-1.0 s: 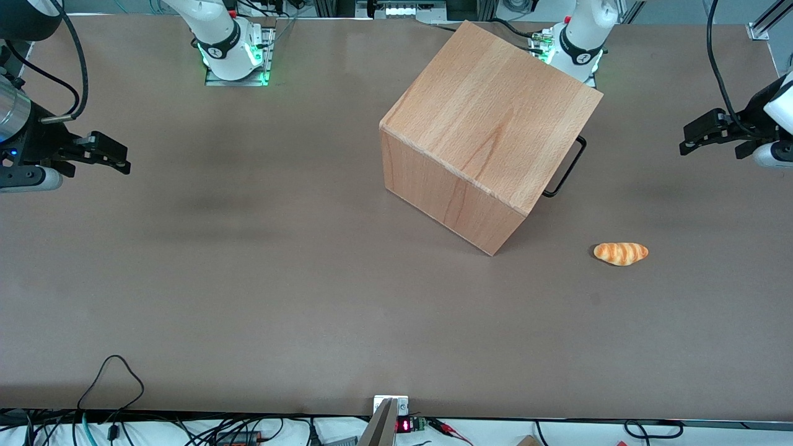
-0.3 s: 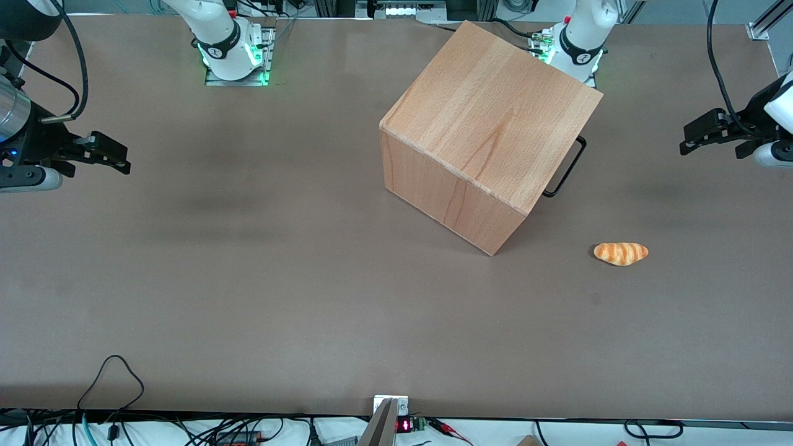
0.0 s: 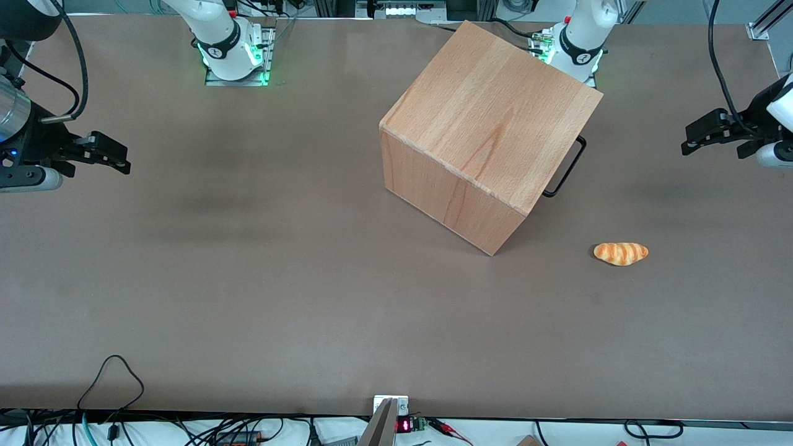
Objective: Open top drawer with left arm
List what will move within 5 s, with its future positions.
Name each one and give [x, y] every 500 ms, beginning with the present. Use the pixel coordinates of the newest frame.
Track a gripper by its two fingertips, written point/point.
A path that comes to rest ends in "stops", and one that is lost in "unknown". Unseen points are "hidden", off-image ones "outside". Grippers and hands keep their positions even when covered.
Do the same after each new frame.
right gripper: [683, 151]/[686, 131] [684, 151]/[689, 131] [684, 149]/[689, 129] [693, 147]/[699, 128] [703, 146]/[709, 127] [692, 148]/[698, 129] [631, 155]/[635, 140] [593, 163]/[597, 150] [570, 167]/[574, 156] stops

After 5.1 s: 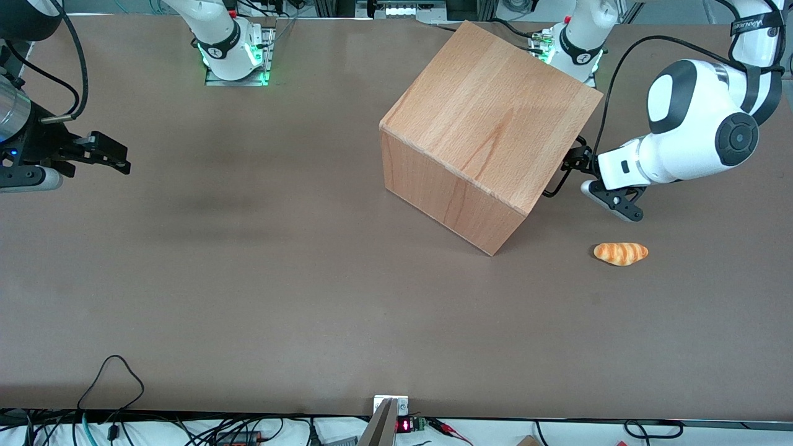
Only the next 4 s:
wooden top drawer with black handle: [491, 136] [494, 139] [534, 160] [580, 185] [601, 197] stops
right gripper: [564, 166]/[570, 155] [563, 170]/[569, 157] [605, 190]/[611, 179] [655, 212]/[661, 200] [688, 220]/[694, 205] [708, 218]/[714, 199] [722, 199]/[728, 177] [720, 163]/[726, 142] [711, 147]/[718, 127]

